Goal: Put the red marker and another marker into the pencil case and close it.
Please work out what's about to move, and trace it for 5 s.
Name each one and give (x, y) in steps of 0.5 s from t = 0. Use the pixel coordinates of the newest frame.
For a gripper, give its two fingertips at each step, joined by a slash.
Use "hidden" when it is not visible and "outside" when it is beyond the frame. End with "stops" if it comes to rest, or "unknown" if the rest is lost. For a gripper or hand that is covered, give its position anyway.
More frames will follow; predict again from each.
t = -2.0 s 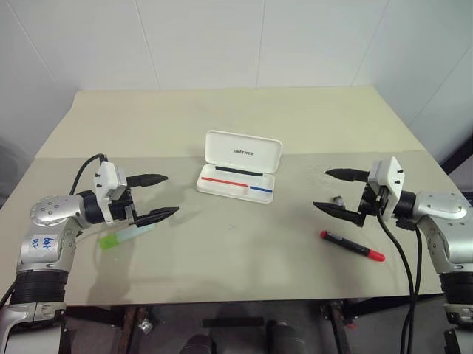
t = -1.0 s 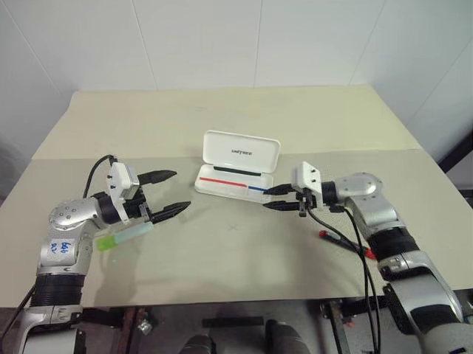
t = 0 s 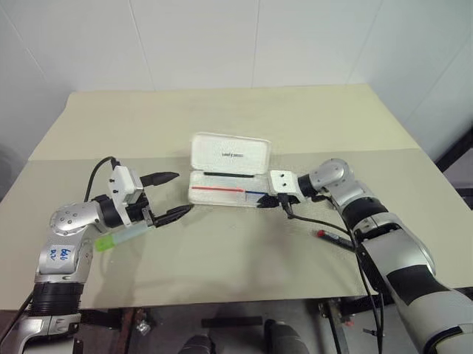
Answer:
white pencil case: (229, 170) (237, 172) (249, 184) (256, 200) (259, 204) (259, 205) (260, 205) (261, 205) (259, 205) (256, 205) (253, 205)
red and black marker: (349, 244) (347, 244) (347, 244) (352, 246) (353, 247) (354, 247) (355, 247) (356, 248) (352, 246) (347, 241) (333, 220)
left gripper: (180, 175)/(193, 206) (181, 174)/(194, 205) (184, 176)/(198, 207) (187, 179)/(201, 209) (188, 180)/(202, 210) (192, 181)/(205, 212) (198, 184)/(208, 217) (204, 188)/(211, 222) (207, 195)/(208, 232) (208, 198)/(207, 235) (197, 198)/(198, 234)
right gripper: (257, 201)/(256, 206) (268, 202)/(268, 207) (281, 215)/(281, 220) (287, 232)/(287, 237) (288, 236)/(289, 243) (299, 234)/(298, 248) (326, 230)/(321, 251) (354, 226)/(344, 254) (364, 240)/(353, 265) (356, 241)/(350, 250) (341, 219)/(337, 229)

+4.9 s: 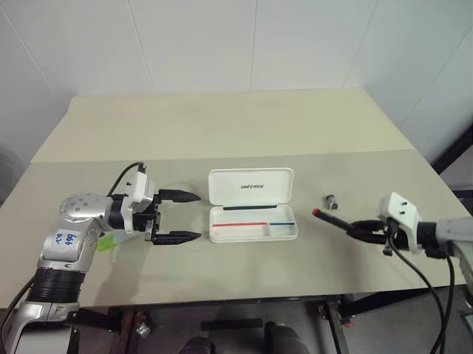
red and black marker: (342, 224) (295, 204) (262, 213) stops
green highlighter: (123, 237) (121, 237) (120, 237) (120, 237) (120, 237) (119, 236) (120, 235) (122, 236) (137, 230) (167, 222) (210, 220)
left gripper: (201, 198)/(201, 235) (180, 196)/(185, 229) (177, 197)/(186, 230) (174, 196)/(184, 229) (172, 195)/(183, 228) (134, 208)/(144, 236) (125, 218)/(133, 243) (129, 227)/(136, 243) (145, 223)/(149, 236) (176, 213)/(180, 227) (215, 213)/(220, 227)
right gripper: (350, 223)/(346, 233) (302, 200)/(300, 211) (270, 208)/(270, 218) (280, 199)/(280, 221) (290, 190)/(290, 224) (323, 184)/(315, 216) (333, 184)/(321, 215) (335, 183)/(322, 215) (329, 184)/(317, 215) (322, 191)/(311, 222) (325, 199)/(314, 230)

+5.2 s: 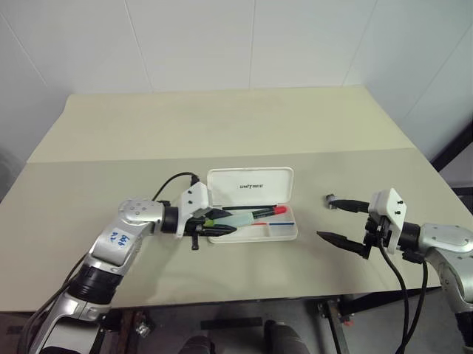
green highlighter: (228, 221) (247, 224) (243, 230) stops
small gray eraser: (332, 201) (332, 201) (332, 201) (333, 202) (336, 203) (336, 203) (325, 205) (309, 209) (293, 219) (289, 225) (285, 230)
left gripper: (232, 215)/(237, 229) (248, 217)/(253, 232) (248, 214)/(253, 237) (249, 204)/(254, 234) (220, 190)/(224, 224) (206, 180)/(210, 217) (205, 182)/(208, 220) (205, 190)/(207, 228) (205, 193)/(207, 231) (204, 191)/(206, 229) (202, 189)/(205, 226)
right gripper: (328, 202)/(316, 232) (332, 204)/(319, 233) (333, 201)/(318, 230) (336, 194)/(318, 221) (346, 195)/(321, 210) (344, 198)/(321, 204) (329, 201)/(314, 206) (308, 204)/(303, 212) (292, 209)/(290, 223) (290, 201)/(289, 224) (288, 193)/(288, 225)

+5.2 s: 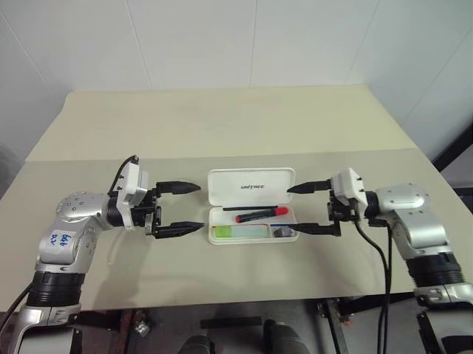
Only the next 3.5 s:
white pencil case: (253, 206) (251, 206) (251, 206) (252, 209) (255, 218) (256, 223) stops
left gripper: (201, 188)/(205, 225) (191, 198)/(192, 206) (191, 176)/(192, 179) (210, 172)/(211, 175) (224, 201)/(225, 204) (236, 224)/(236, 227) (230, 209)/(230, 212) (186, 186)/(196, 211)
right gripper: (287, 190)/(287, 226) (309, 184)/(304, 216) (313, 181)/(306, 214) (311, 183)/(303, 215) (311, 186)/(302, 218) (310, 190)/(301, 222) (310, 189)/(299, 220) (314, 184)/(304, 215)

